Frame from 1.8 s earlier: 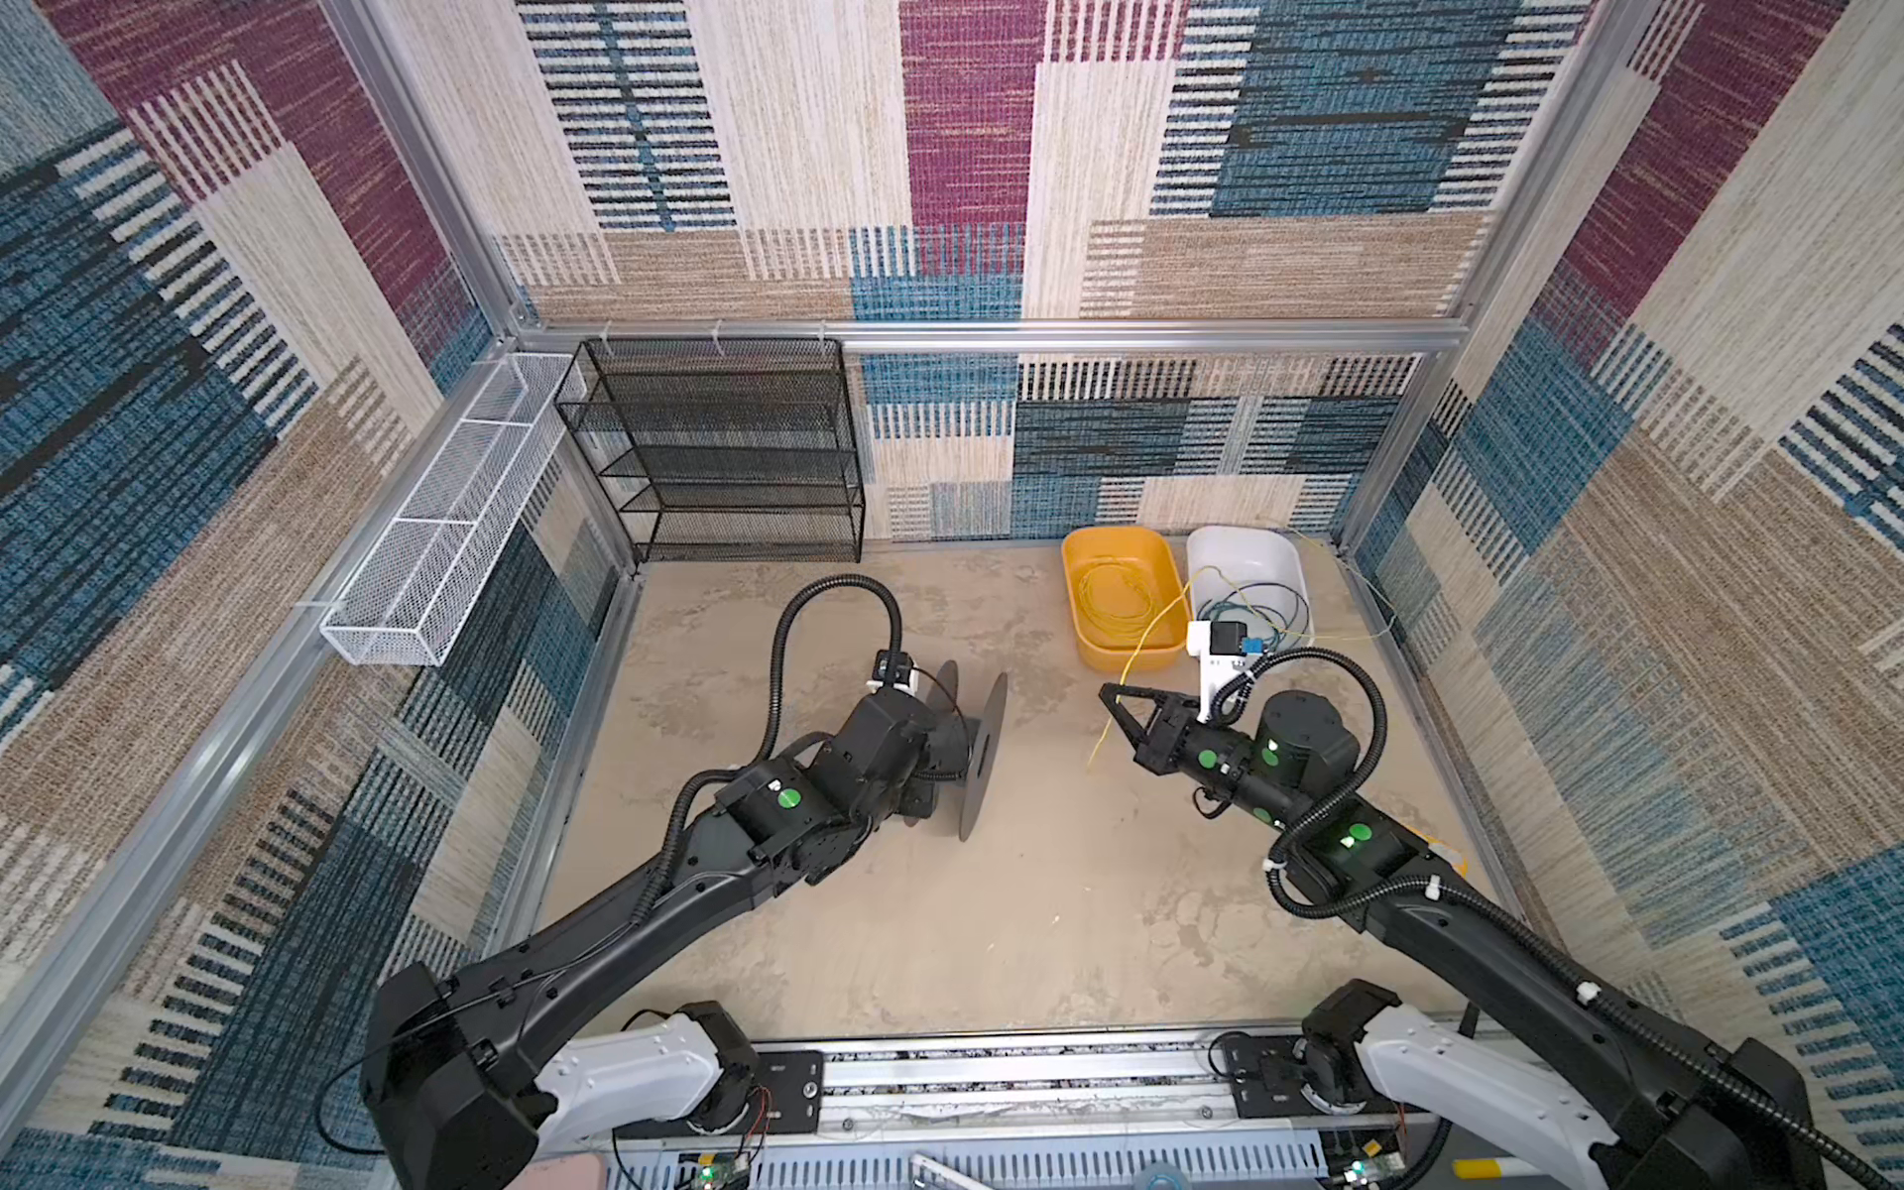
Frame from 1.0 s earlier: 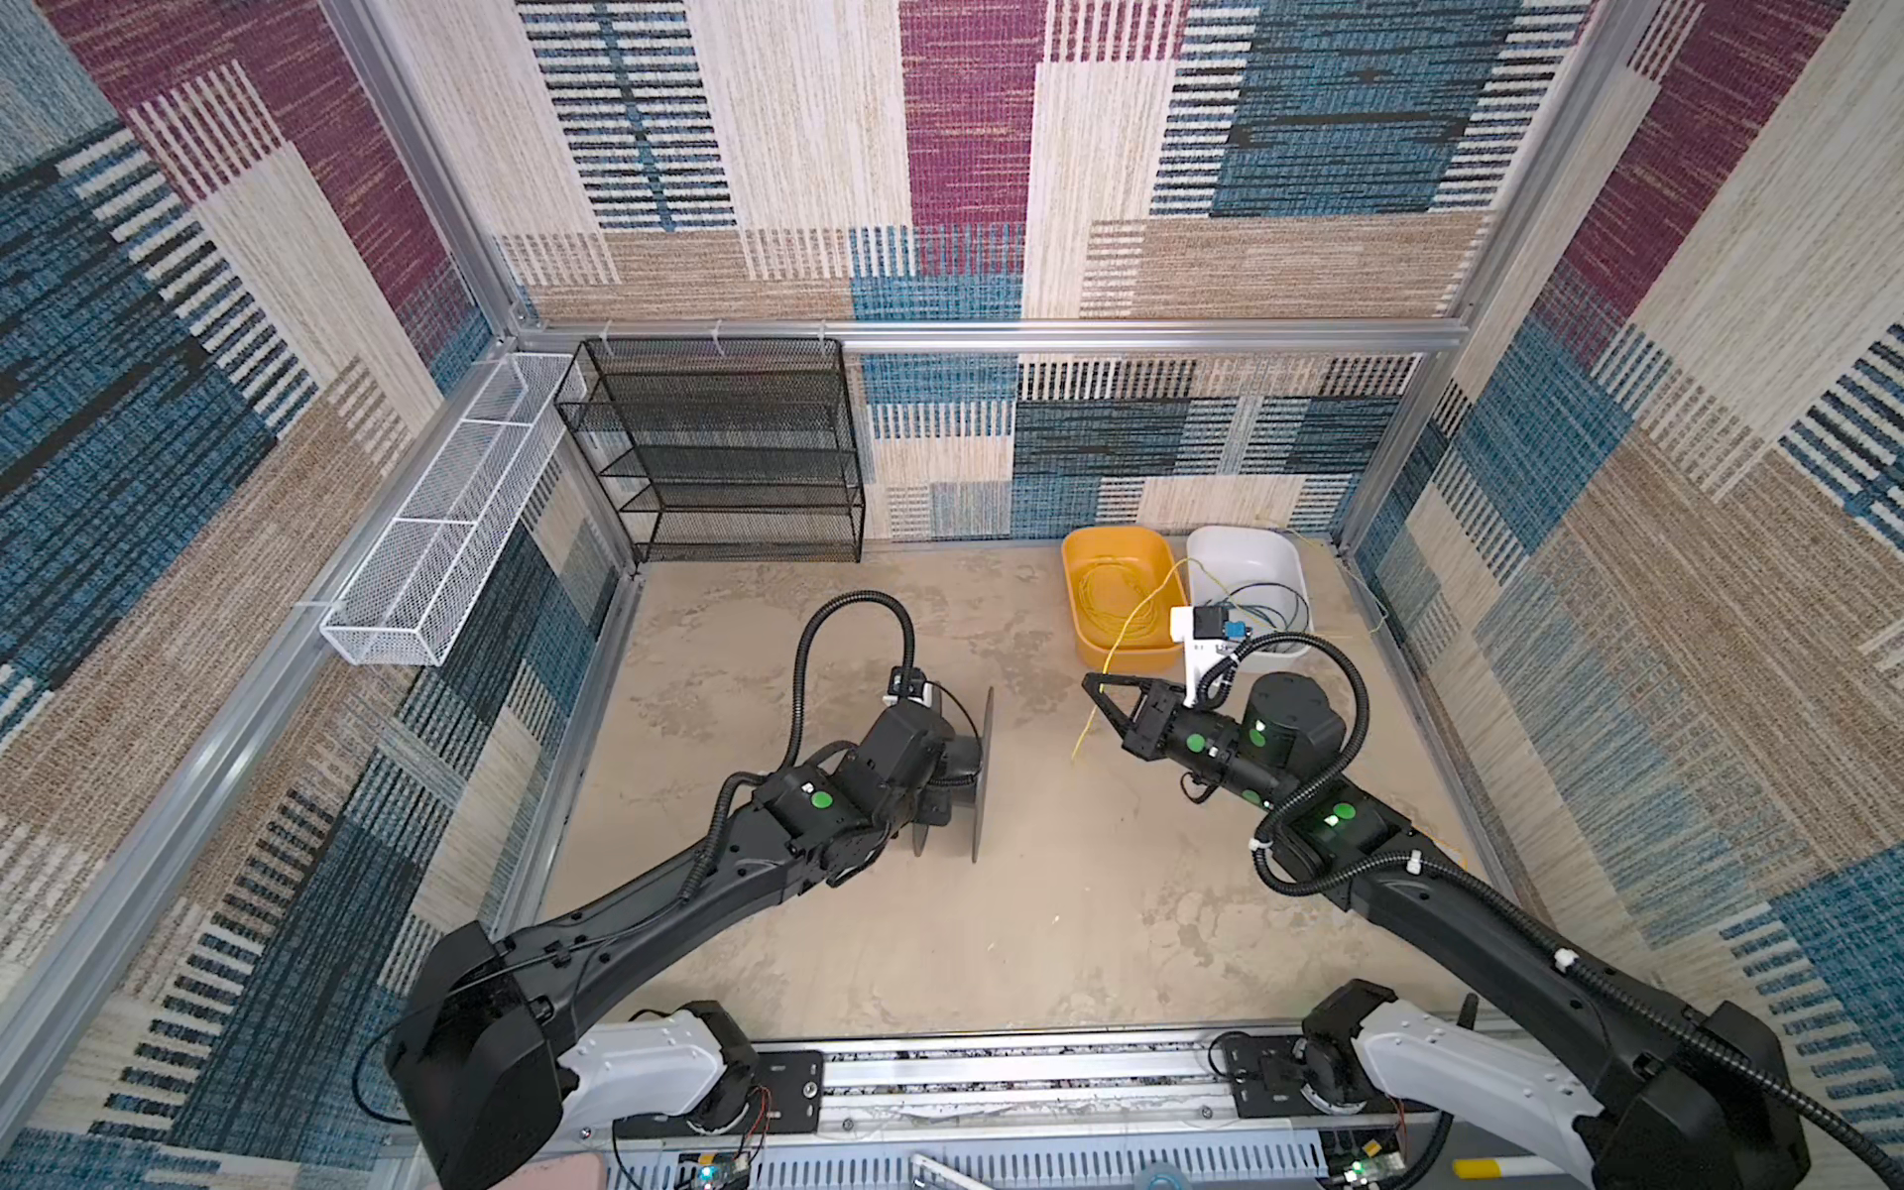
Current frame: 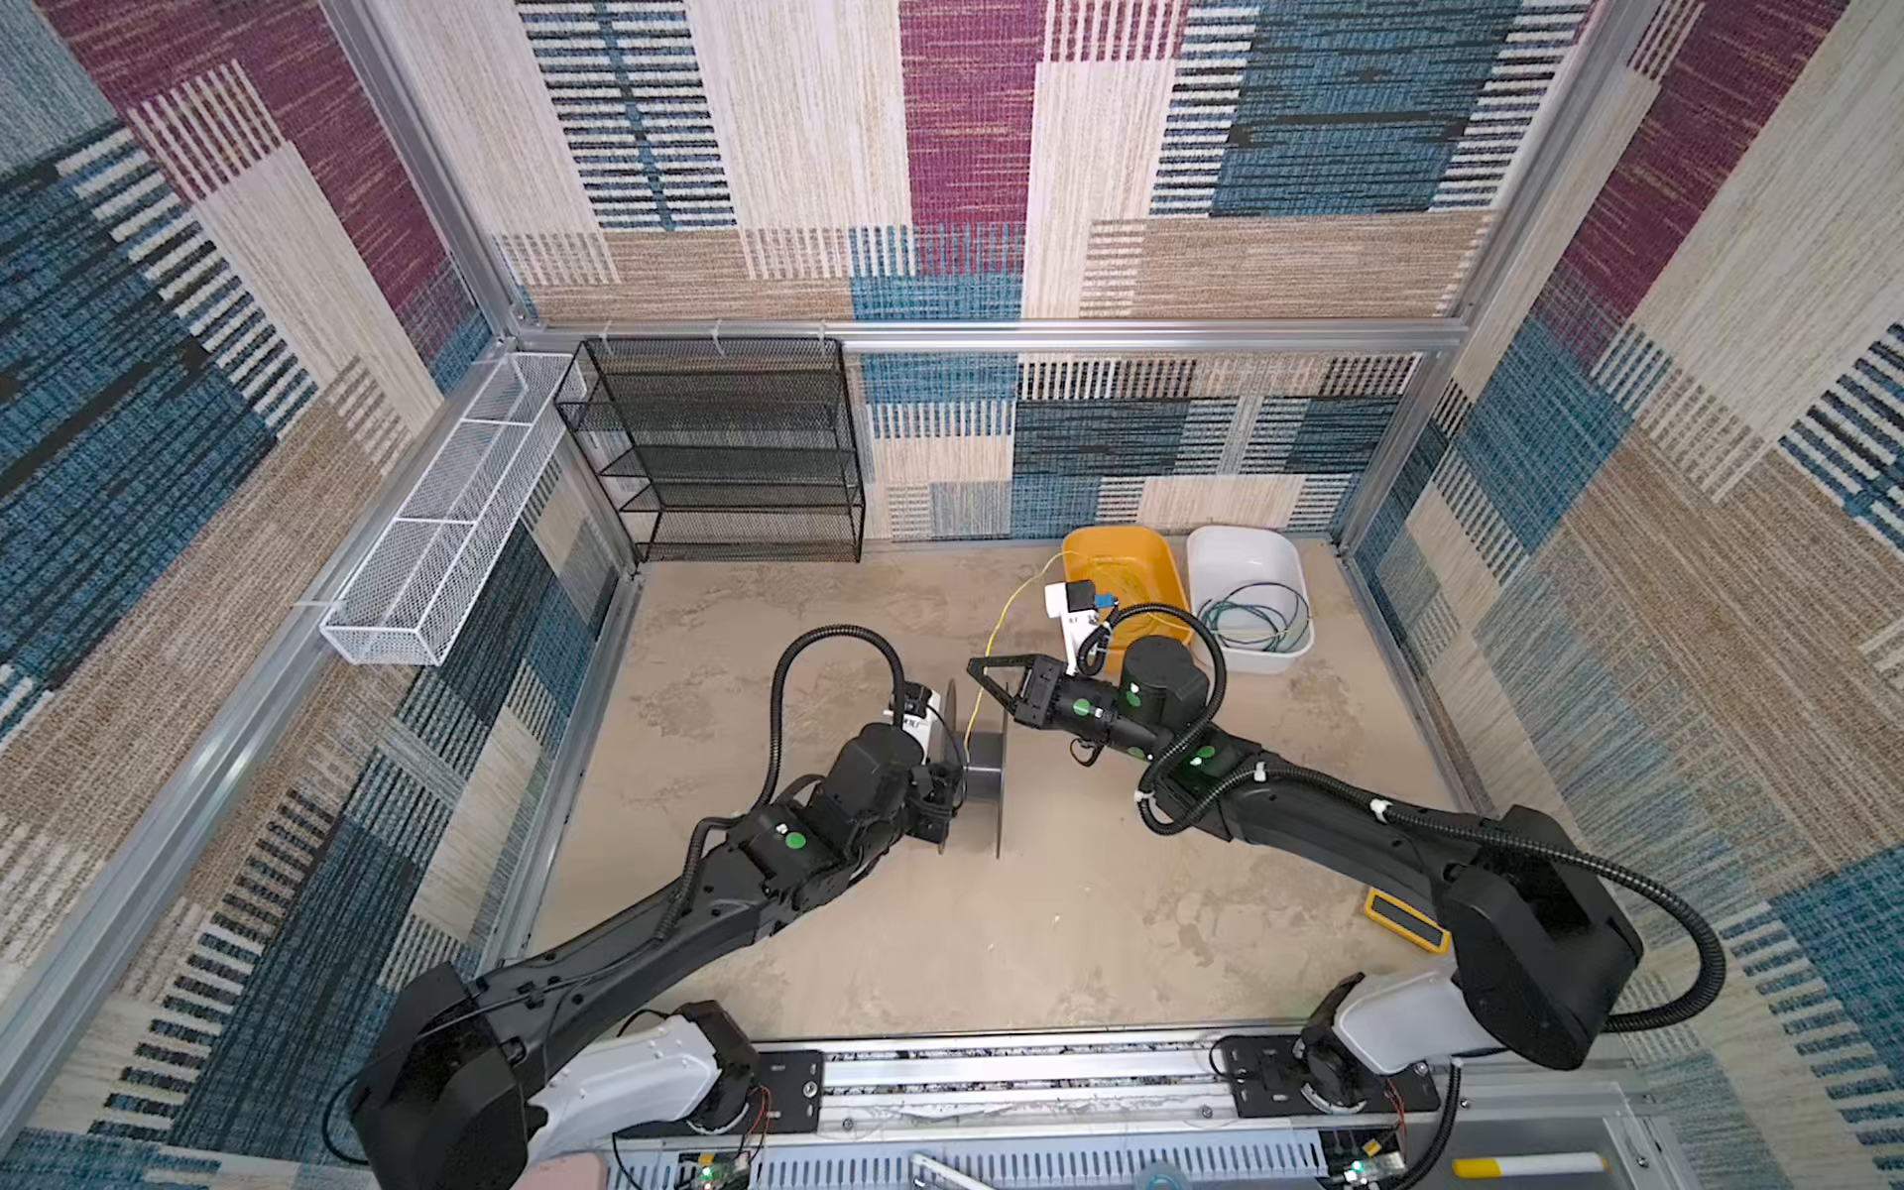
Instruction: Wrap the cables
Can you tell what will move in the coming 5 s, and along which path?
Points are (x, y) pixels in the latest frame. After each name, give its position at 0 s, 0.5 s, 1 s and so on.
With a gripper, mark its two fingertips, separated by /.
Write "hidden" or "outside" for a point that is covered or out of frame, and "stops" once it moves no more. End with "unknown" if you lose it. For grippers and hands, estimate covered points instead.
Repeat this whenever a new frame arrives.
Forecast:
gray spool: (973, 773) (970, 790) (967, 806) (964, 815) (967, 815) (969, 817) (967, 812) (966, 786) (962, 769) (945, 756) (933, 741)
robot's left gripper: (930, 765)/(960, 773) (932, 780)/(967, 794) (933, 775)/(965, 786) (930, 768)/(962, 777) (939, 770)/(959, 775) (944, 773)/(948, 775) (935, 779)/(939, 780) (935, 736)/(939, 738) (931, 724)/(936, 726) (915, 711)/(920, 713) (905, 692)/(909, 693)
robot's right gripper: (969, 666)/(971, 666) (944, 675)/(946, 675) (945, 698)/(947, 698) (945, 701)/(946, 701) (946, 706)/(946, 707) (944, 706)/(944, 706) (955, 699)/(959, 702) (1011, 672)/(1027, 673) (1134, 618)/(1172, 617) (1161, 609)/(1224, 593) (1139, 617)/(1187, 594)

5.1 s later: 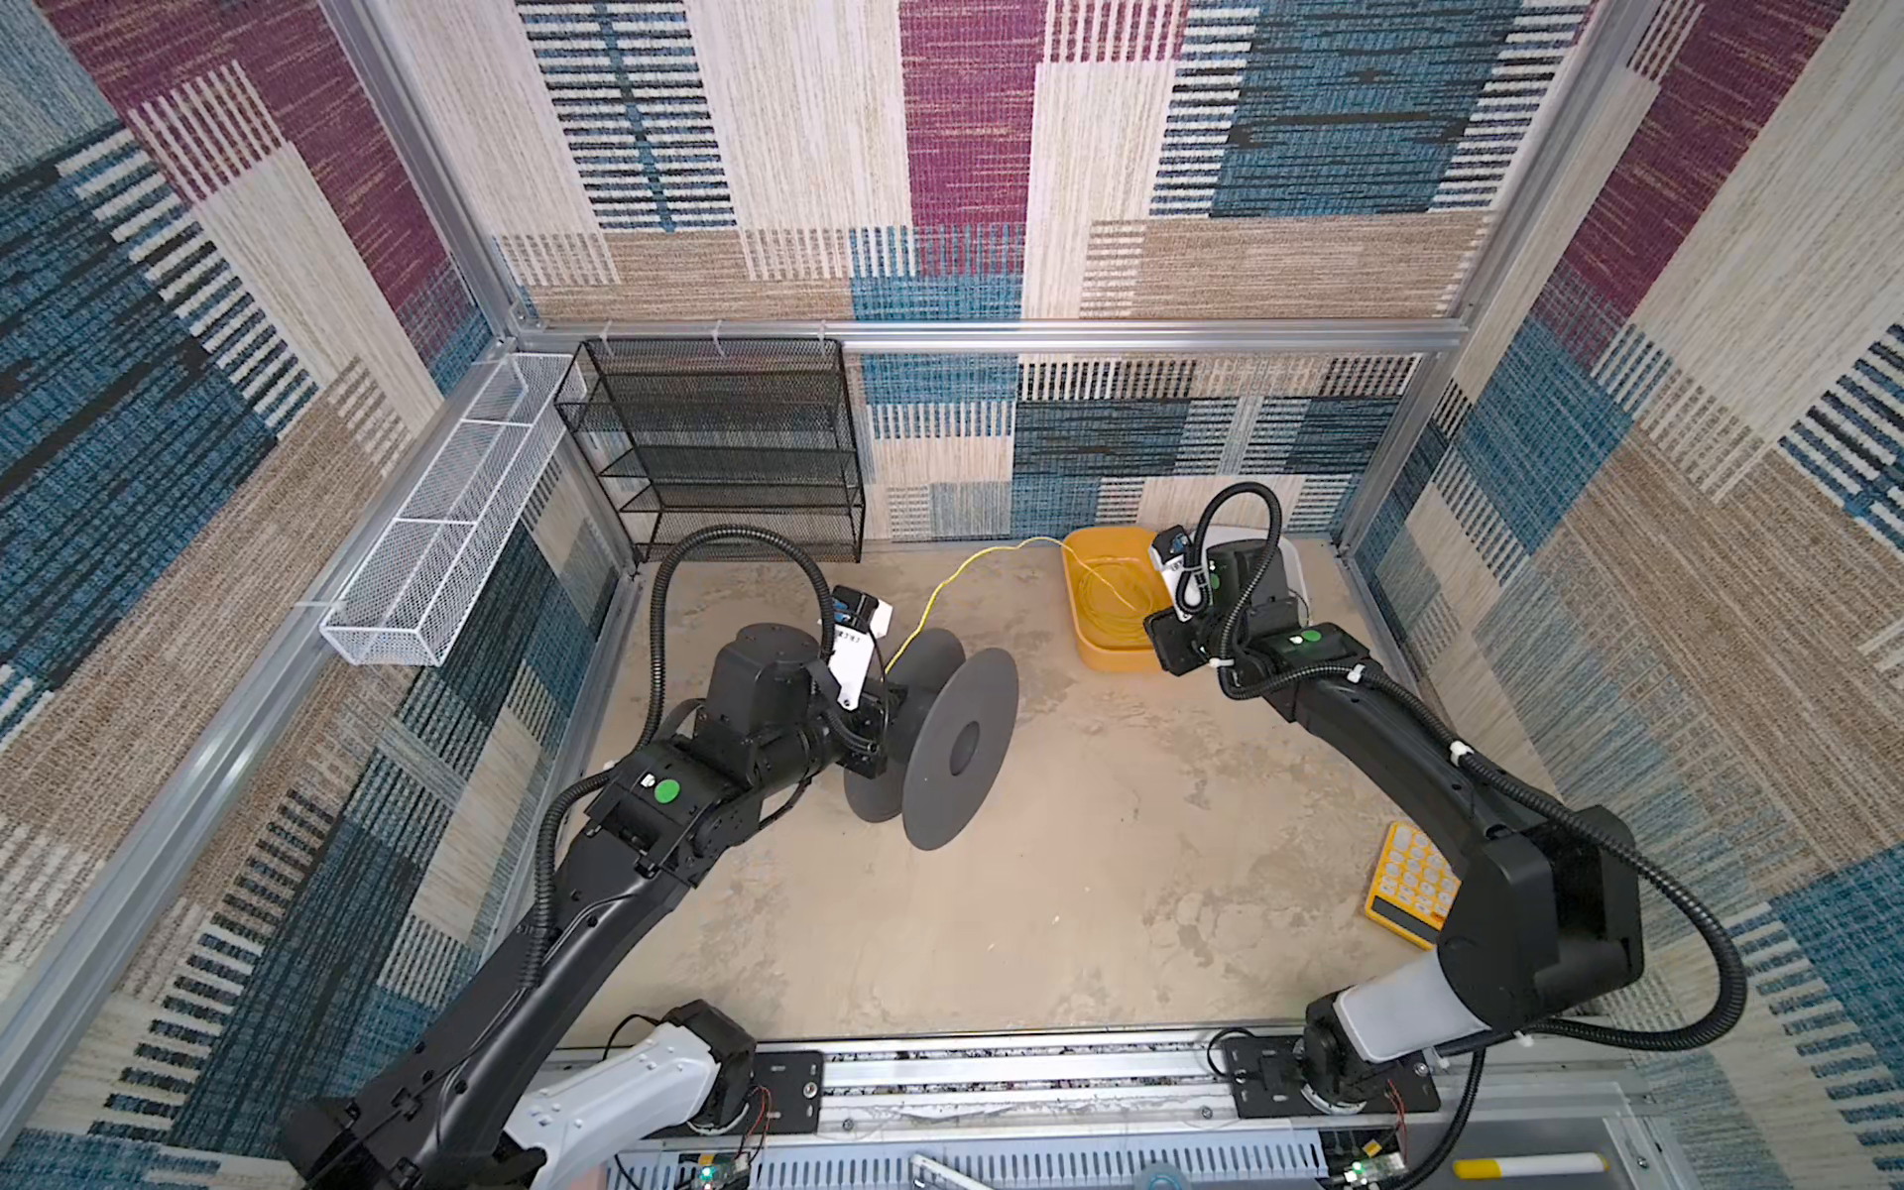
gray spool: (931, 738) (929, 735) (925, 732) (928, 729) (932, 717) (932, 708) (904, 661) (878, 599) (831, 519) (787, 480) (764, 492)
yellow cable: (1047, 544) (1047, 537) (1056, 530) (1095, 485) (1107, 465) (1098, 438) (1053, 410) (1013, 392) (972, 474) (911, 579) (876, 655)
robot's left gripper: (902, 691)/(907, 693) (896, 687)/(900, 688) (892, 686)/(897, 688) (894, 679)/(898, 681) (898, 667)/(902, 669) (900, 668)/(904, 670) (852, 621)/(856, 622) (814, 558)/(819, 560) (762, 484)/(766, 485) (715, 452)/(719, 451) (696, 486)/(700, 484)
robot's right gripper: (1147, 625)/(1189, 605) (1162, 629)/(1205, 611) (1173, 608)/(1198, 597) (1211, 563)/(1216, 561) (1238, 541)/(1242, 539) (1217, 512)/(1220, 510) (1194, 522)/(1198, 521) (1105, 571)/(1109, 569) (1036, 665)/(1038, 663) (944, 757)/(947, 754) (917, 800)/(919, 797)

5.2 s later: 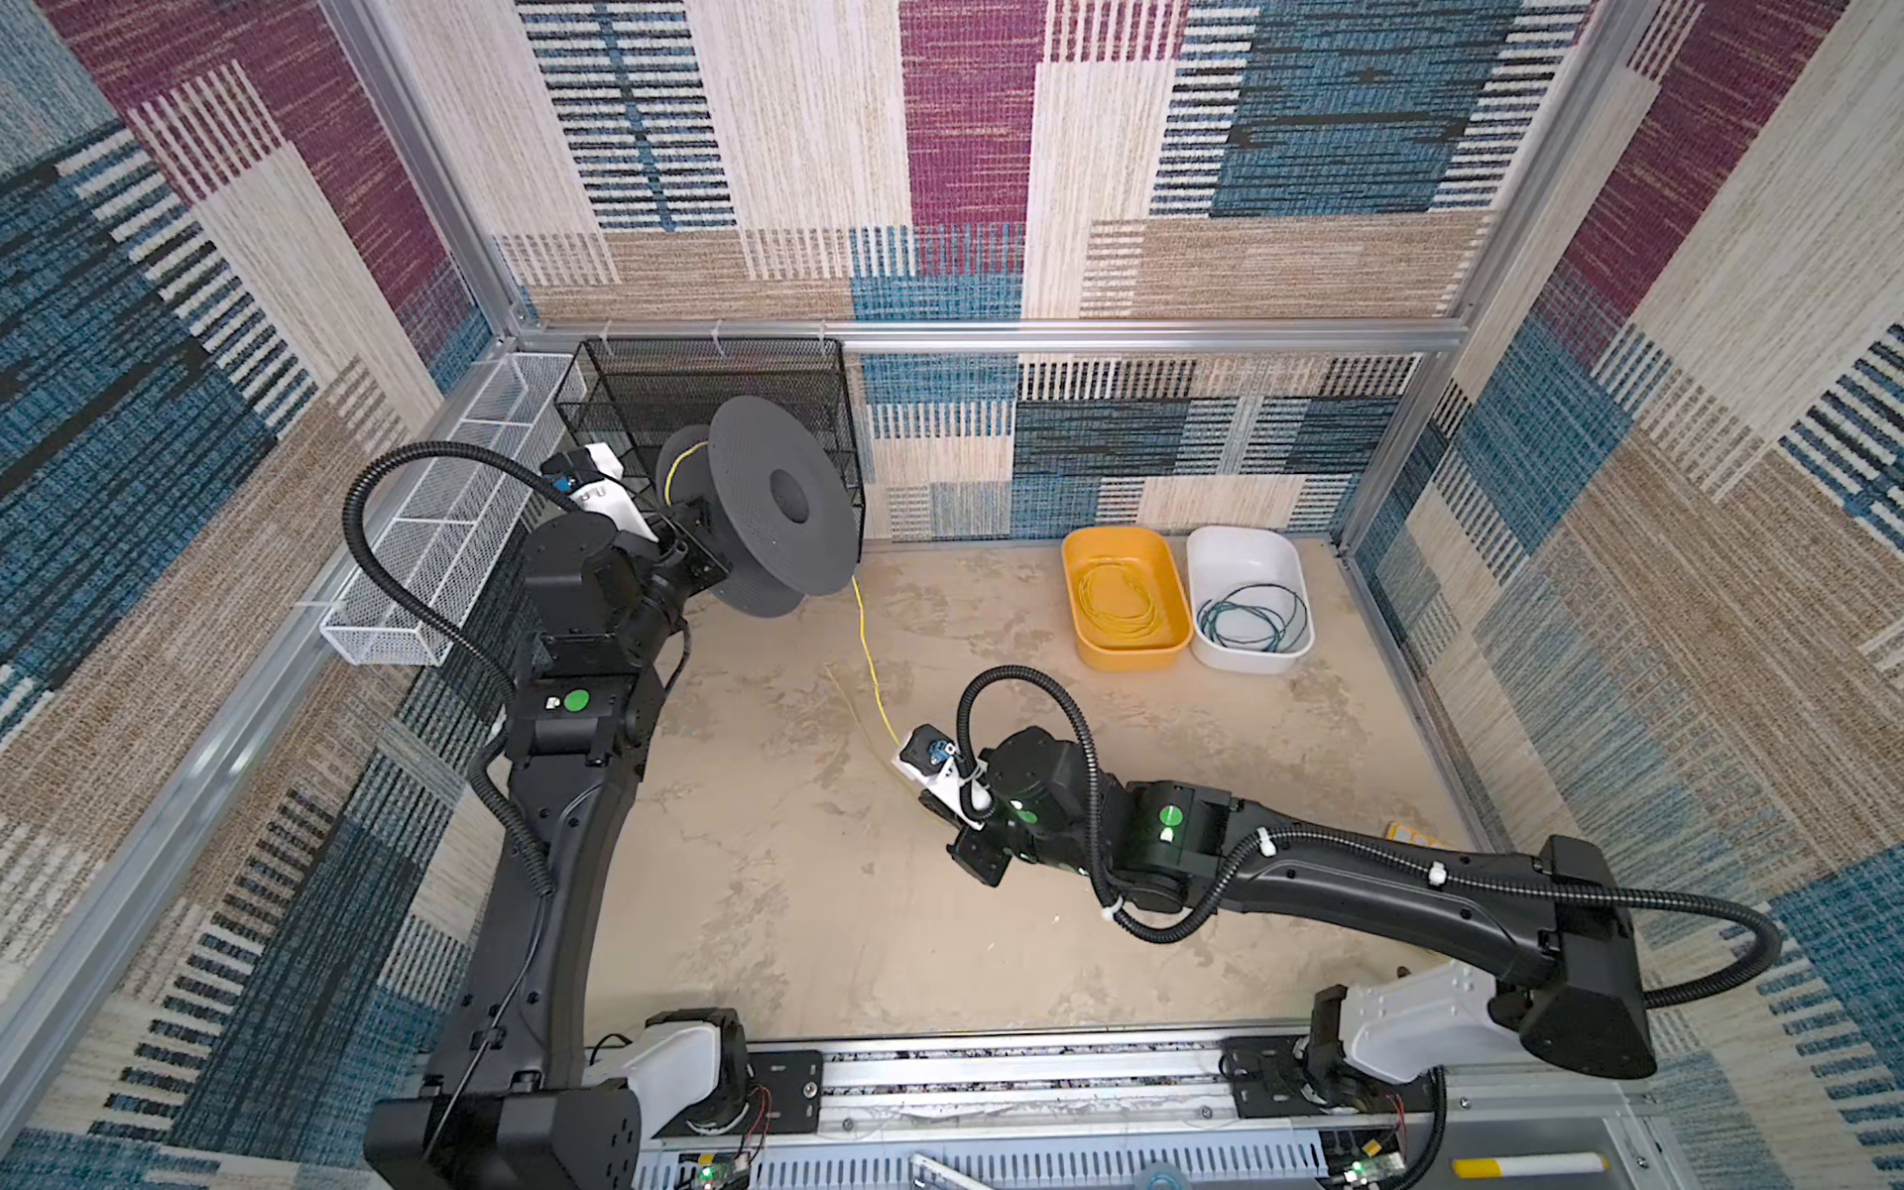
gray spool: (759, 506) (777, 550) (822, 591) (846, 642) (854, 687) (866, 709) (892, 693) (889, 682) (883, 657) (881, 644) (877, 638)
yellow cable: (875, 681) (887, 718) (891, 746) (918, 734) (964, 701) (1008, 681) (1041, 689) (1035, 710) (1025, 737) (997, 774) (1002, 774)
robot's left gripper: (698, 503)/(702, 501) (720, 543)/(724, 541) (776, 576)/(780, 575) (815, 597)/(820, 597) (829, 662)/(834, 664) (837, 676)/(842, 678) (856, 671)/(860, 673) (854, 642)/(859, 645) (841, 612)/(845, 613) stops
robot's right gripper: (922, 803)/(925, 799) (936, 790)/(939, 786) (958, 719)/(961, 715) (976, 649)/(978, 645) (1009, 581)/(1012, 577) (1055, 536)/(1058, 534) (1058, 541)/(1060, 539) (1040, 605)/(1042, 603) (1030, 639)/(1032, 637) (992, 686)/(994, 685) (985, 727)/(991, 722)

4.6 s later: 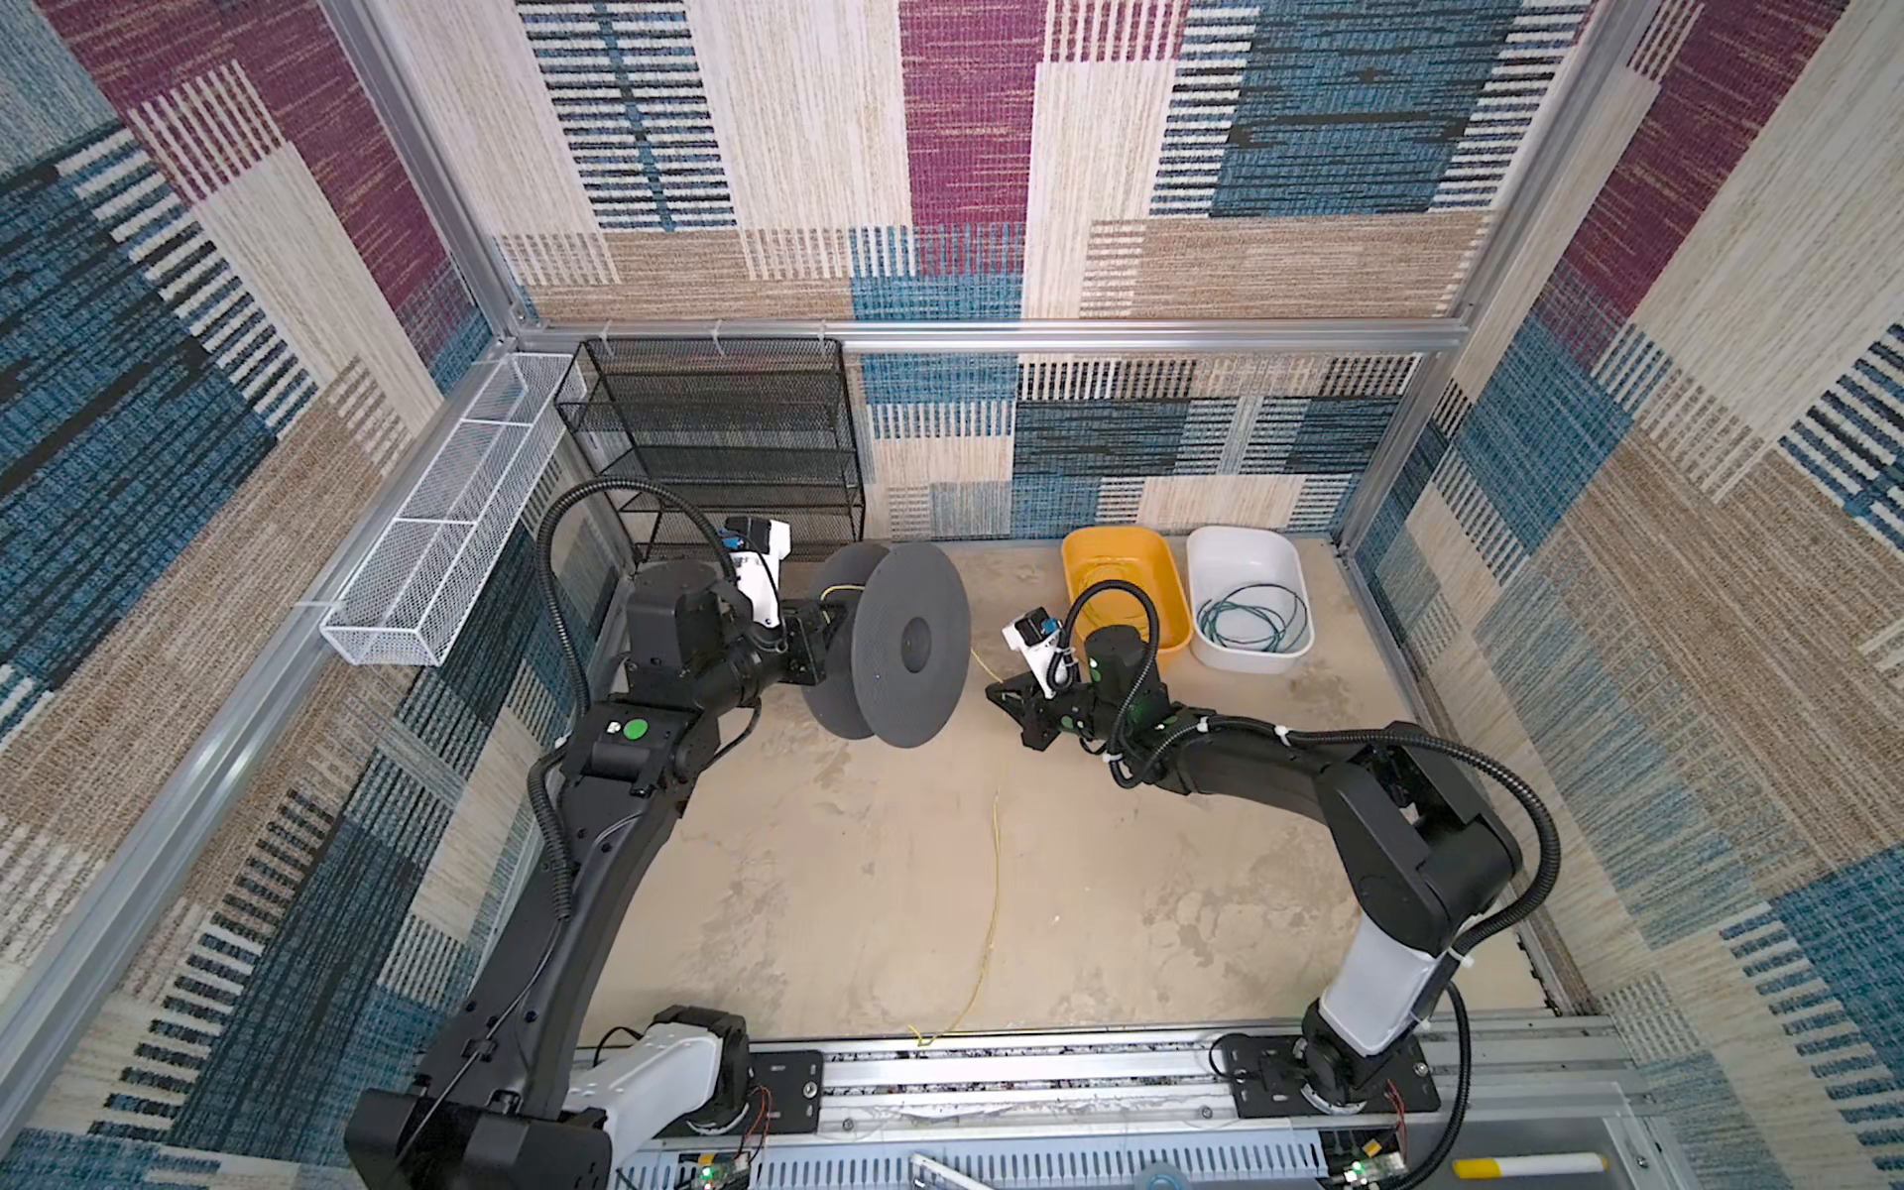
gray spool: (881, 643) (877, 637) (872, 628) (861, 613) (829, 587) (810, 579) (803, 588) (806, 601) (835, 626) (858, 650) (867, 686)
yellow cable: (994, 779) (1003, 774) (1005, 758) (995, 737) (972, 734) (952, 746) (935, 759) (913, 775) (924, 734) (942, 665) (970, 631)
robot's left gripper: (838, 605)/(842, 605) (833, 606)/(837, 606) (824, 598)/(828, 598) (813, 592)/(818, 591) (771, 562)/(775, 561) (753, 562)/(757, 560) (743, 571)/(747, 570) (751, 581)/(755, 579) (796, 589)/(801, 588) (829, 613)/(833, 614) (846, 648)/(851, 650)
robot's right gripper: (991, 692)/(993, 690) (985, 731)/(991, 726) (998, 769)/(1006, 762) (1005, 798)/(1006, 797) (1003, 826)/(1005, 825) (994, 848)/(995, 847) (973, 855)/(974, 853) (924, 840)/(926, 837) (907, 770)/(908, 767) (929, 666)/(931, 663) (971, 630)/(973, 628)

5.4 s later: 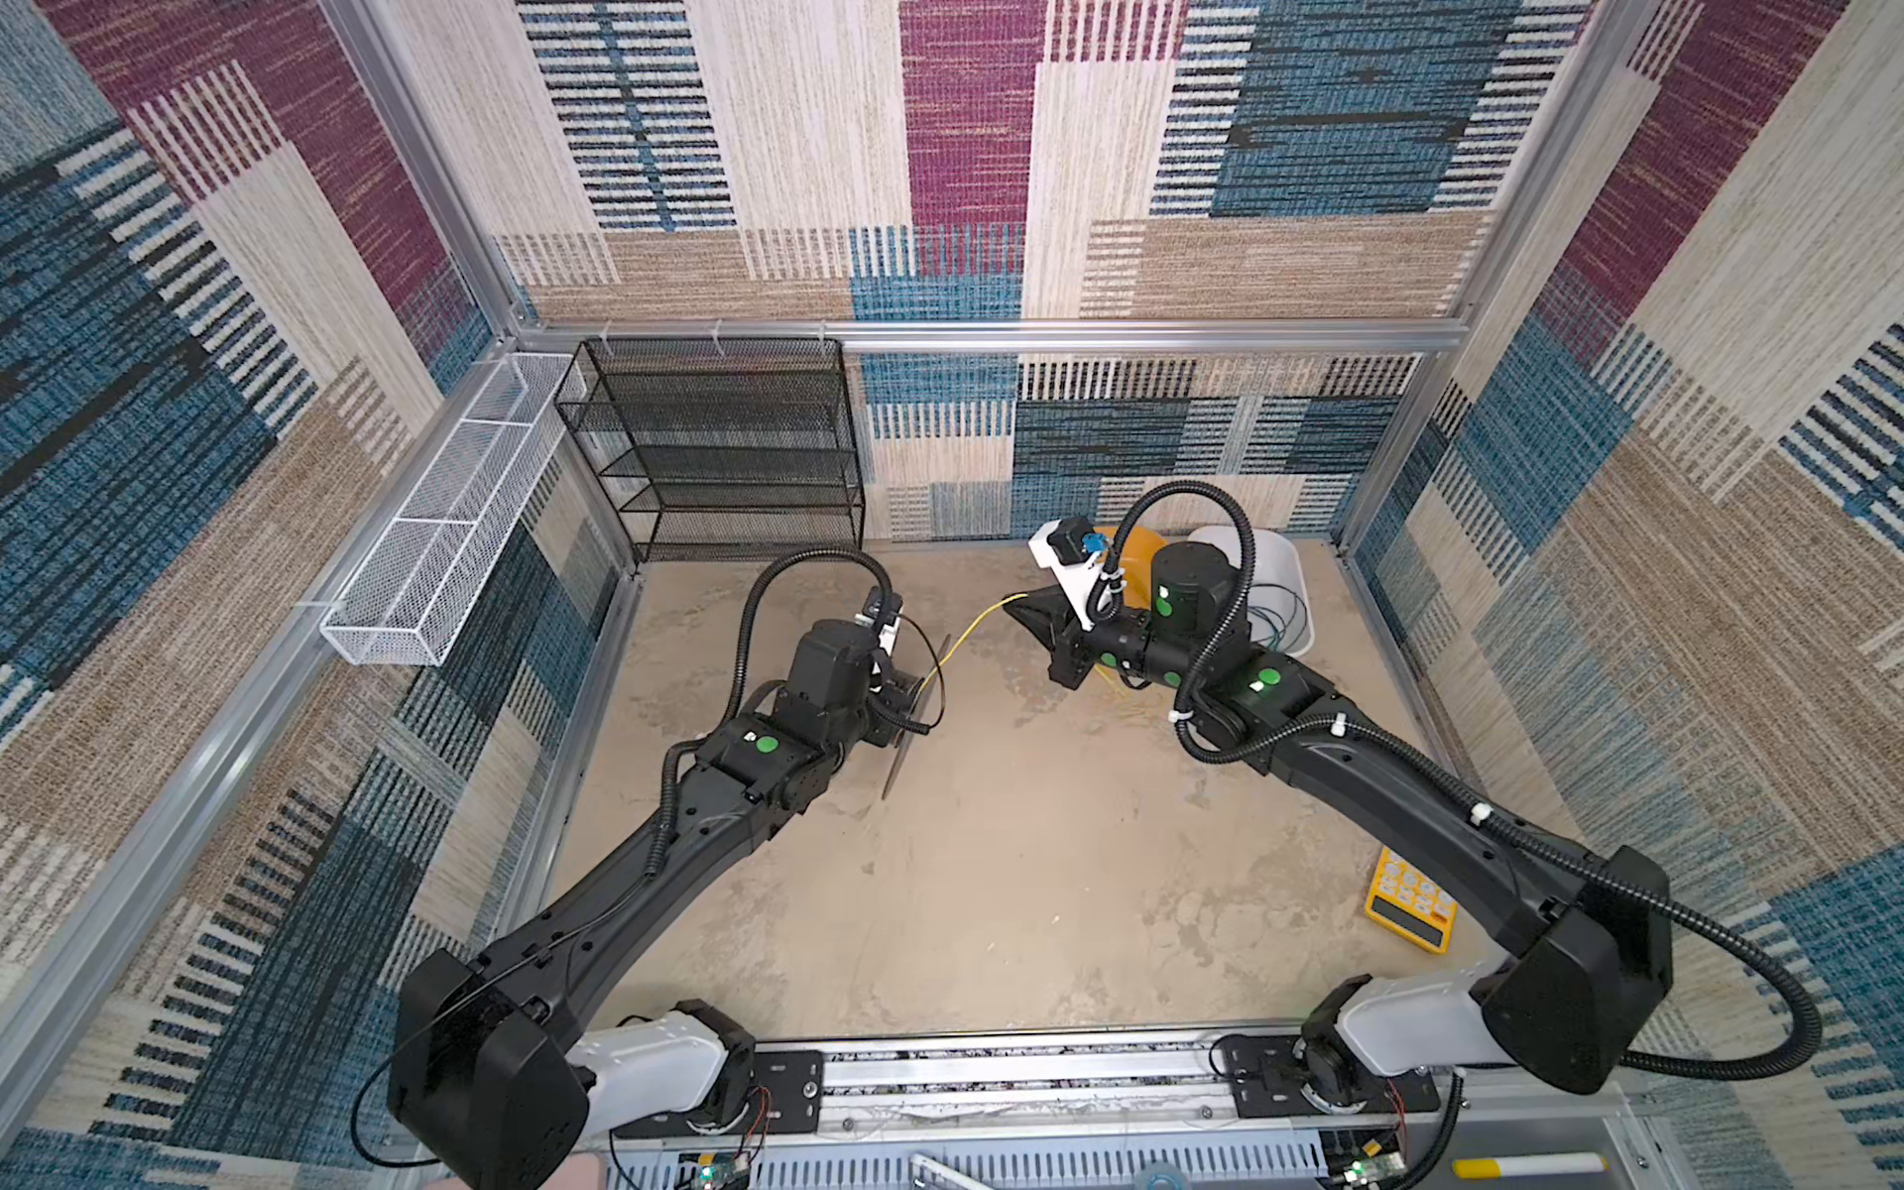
gray spool: (887, 705) (894, 703) (901, 701) (905, 693) (895, 663) (878, 632) (842, 605) (830, 621) (822, 632) stops
yellow cable: (997, 607) (997, 632) (997, 658) (994, 675) (979, 657) (962, 647) (938, 673) (923, 698) (904, 693) (894, 671) (887, 640)
robot's left gripper: (869, 667)/(874, 669) (890, 675)/(895, 677) (898, 686)/(902, 690) (875, 650)/(879, 651) (860, 608)/(864, 608) (829, 598)/(834, 598) (770, 569)/(774, 568) (773, 589)/(777, 588) (771, 614)/(775, 612) (765, 613)/(769, 612) (780, 620)/(784, 619)
robot's right gripper: (1007, 599)/(1009, 597) (1031, 575)/(1032, 574) (1015, 632)/(1016, 631) (984, 699)/(985, 698) (977, 750)/(982, 745) (981, 762)/(982, 761) (985, 787)/(986, 785) (964, 831)/(965, 830) (942, 836)/(946, 832) (948, 847)/(954, 841) (1003, 745)/(1021, 734)

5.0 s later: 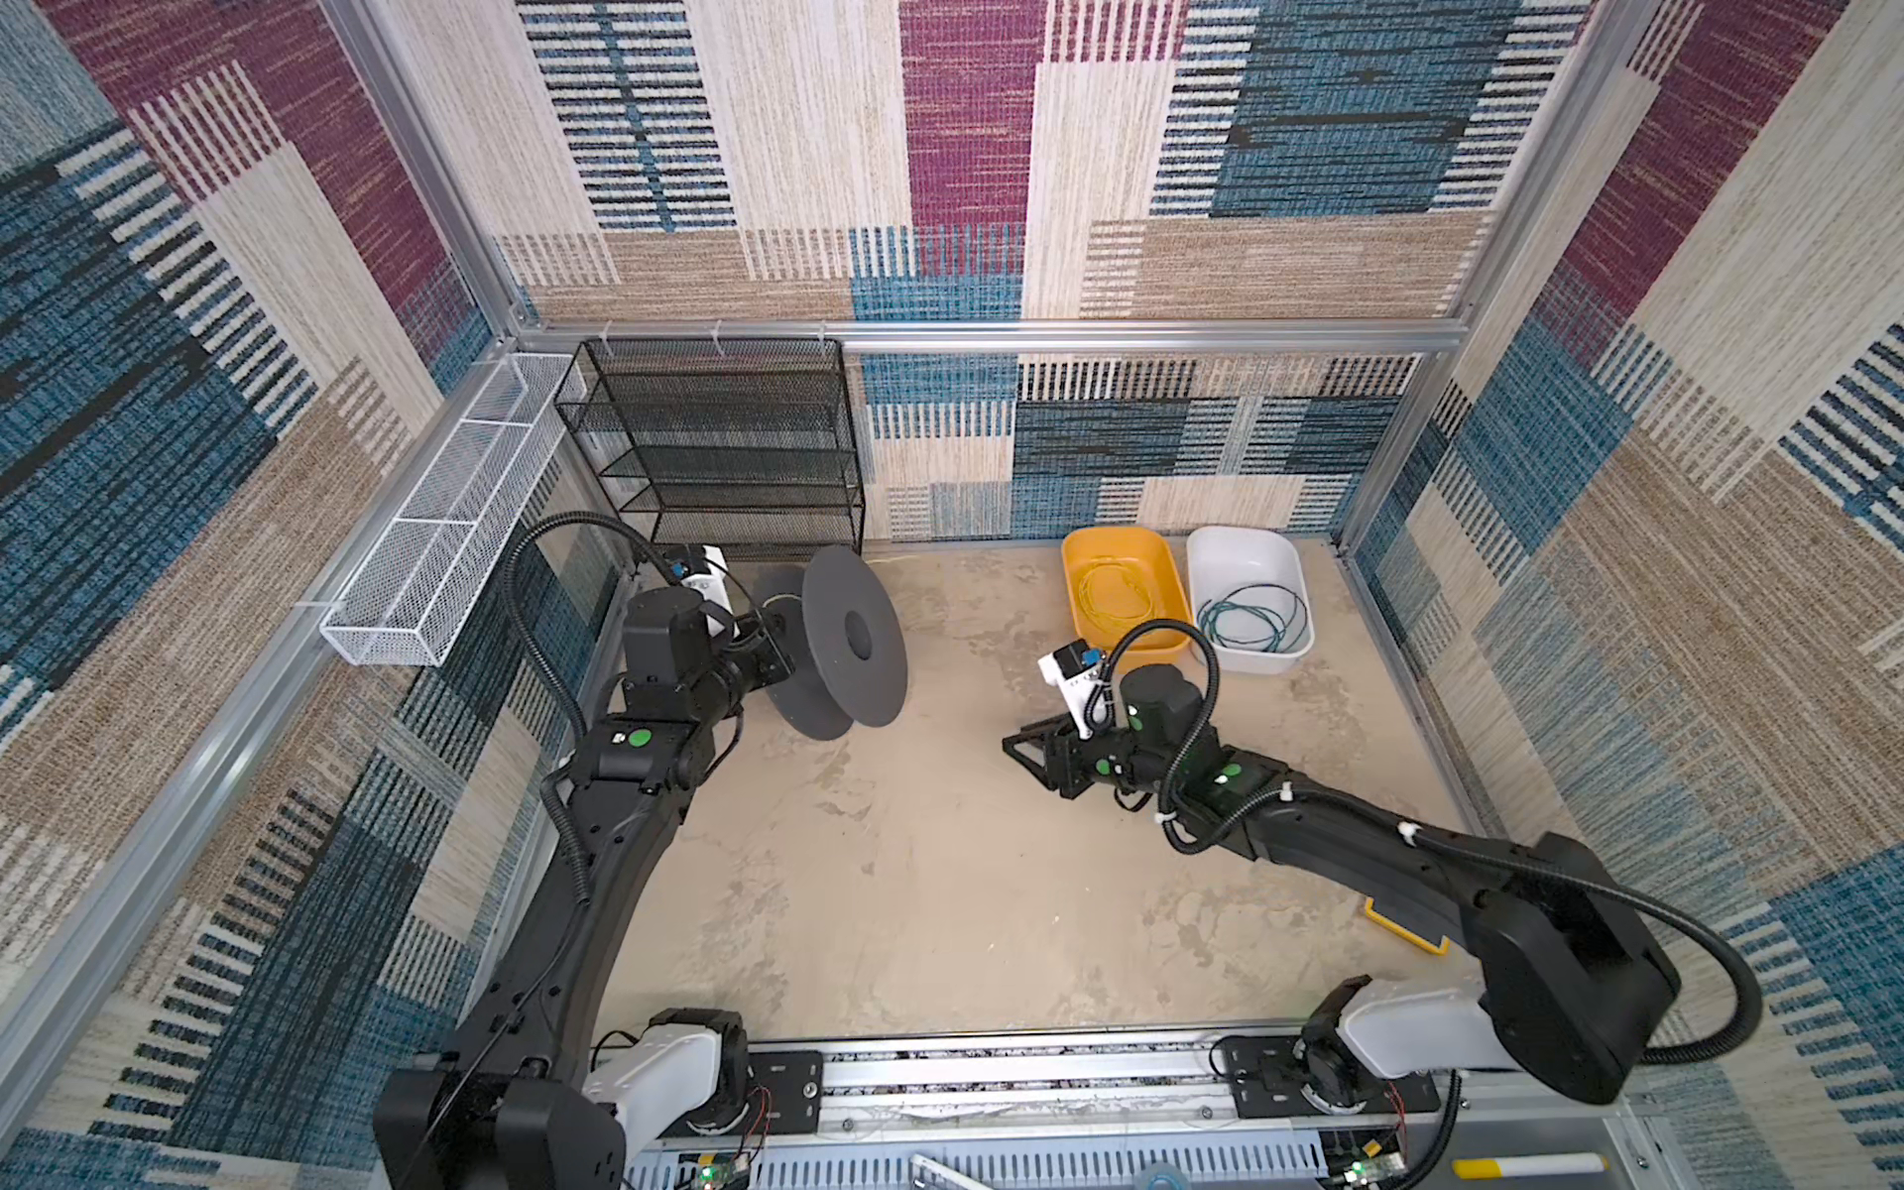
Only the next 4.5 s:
gray spool: (833, 643) (851, 693) (866, 702) (871, 687) (873, 683) (875, 682) (875, 685) (877, 686) (873, 671) (847, 592)
yellow cable: (887, 640) (893, 619) (934, 610) (952, 583) (957, 570) (959, 566) (963, 569) (968, 570) (971, 572) (956, 582)
robot's left gripper: (780, 620)/(784, 619) (798, 658)/(803, 657) (809, 661)/(813, 660) (807, 644)/(811, 644) (808, 639)/(811, 638) (810, 640)/(813, 639) (810, 642)/(813, 642) (810, 643)/(814, 643) (808, 644)/(811, 644) (768, 541)/(772, 539)
robot's right gripper: (1003, 745)/(1021, 733) (1044, 706)/(1089, 672) (1064, 713)/(1114, 676) (1068, 692)/(1107, 657) (1066, 638)/(1100, 606) (1056, 604)/(1080, 577) (1065, 589)/(1067, 587) (1061, 587)/(1072, 576) (1065, 581)/(1067, 579) (1081, 694)/(1083, 693)

